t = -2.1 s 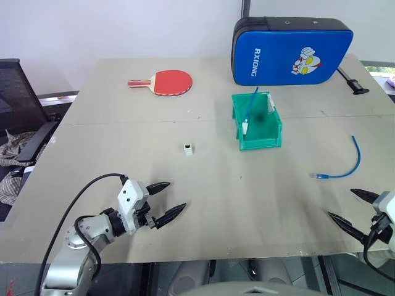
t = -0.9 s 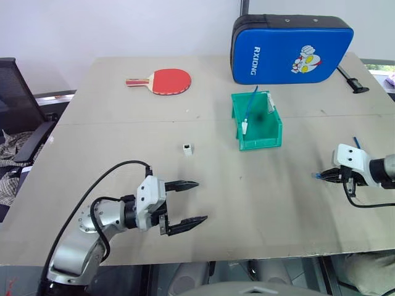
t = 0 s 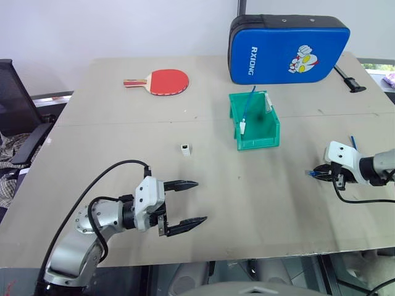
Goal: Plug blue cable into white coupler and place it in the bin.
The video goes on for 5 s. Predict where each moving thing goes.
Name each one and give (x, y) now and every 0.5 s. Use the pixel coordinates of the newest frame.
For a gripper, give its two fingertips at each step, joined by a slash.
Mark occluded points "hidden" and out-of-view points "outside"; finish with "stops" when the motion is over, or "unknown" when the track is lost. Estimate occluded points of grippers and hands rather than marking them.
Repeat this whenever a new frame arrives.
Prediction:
blue network cable: (343, 166) (340, 168) (309, 166) (279, 163) (278, 162) (279, 159) (279, 141) (276, 136) (266, 139) (269, 136) (274, 134)
left gripper: (198, 184)/(207, 217) (197, 183)/(207, 215) (196, 180)/(207, 211) (202, 170)/(214, 197) (229, 162)/(238, 184) (243, 166)/(246, 174) (240, 154)/(242, 160) (239, 150)/(241, 155) (236, 153)/(238, 156) (236, 152)/(238, 155) (226, 152)/(231, 156)
right gripper: (312, 170)/(312, 176) (310, 173)/(310, 179) (273, 170)/(273, 178) (257, 168)/(255, 186) (303, 181)/(293, 202) (306, 181)/(293, 198) (273, 167)/(259, 172) (253, 145)/(242, 147) (251, 146)/(239, 152) (248, 148)/(238, 153) (246, 147)/(242, 151)

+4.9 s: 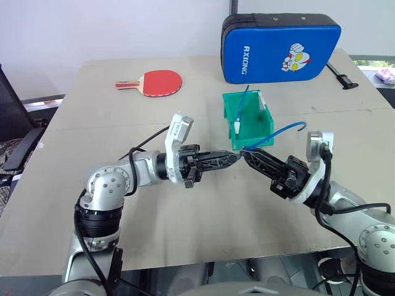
blue network cable: (273, 135) (280, 132) (279, 132) (279, 135) (279, 135) (262, 135) (259, 139) (258, 144) (256, 145) (244, 145) (232, 147)
white coupler: hidden (181, 150) (184, 150) (186, 150) (198, 156) (229, 179) (236, 184) (236, 185) (236, 185) (233, 189) (232, 189)
left gripper: (238, 155)/(240, 157) (178, 141)/(194, 151) (170, 148)/(189, 152) (181, 147)/(198, 149) (195, 153)/(206, 157) (229, 175)/(234, 186) (237, 180)/(241, 193) (238, 181)/(241, 193) (237, 181)/(241, 193) (235, 184)/(238, 197) (233, 185)/(237, 198)
right gripper: (245, 148)/(241, 152) (250, 144)/(247, 147) (250, 145)/(247, 148) (251, 148)/(247, 151) (250, 151)/(247, 155) (238, 162)/(236, 168) (237, 170)/(235, 176) (237, 175)/(236, 181) (238, 177)/(237, 183) (233, 181)/(235, 188) (230, 182)/(230, 189)

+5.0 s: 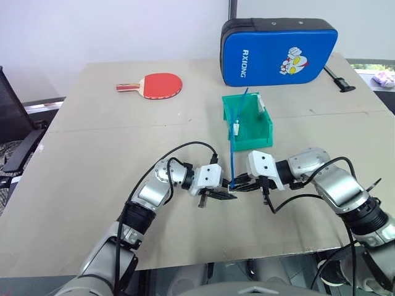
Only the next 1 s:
blue network cable: (232, 147) (247, 147) (296, 70)
white coupler: (232, 189) (233, 194) (260, 114)
left gripper: (233, 185)/(237, 198) (225, 178)/(229, 199) (196, 148)/(210, 166)
right gripper: (230, 182)/(230, 189) (233, 182)/(232, 189) (266, 102)/(262, 108)

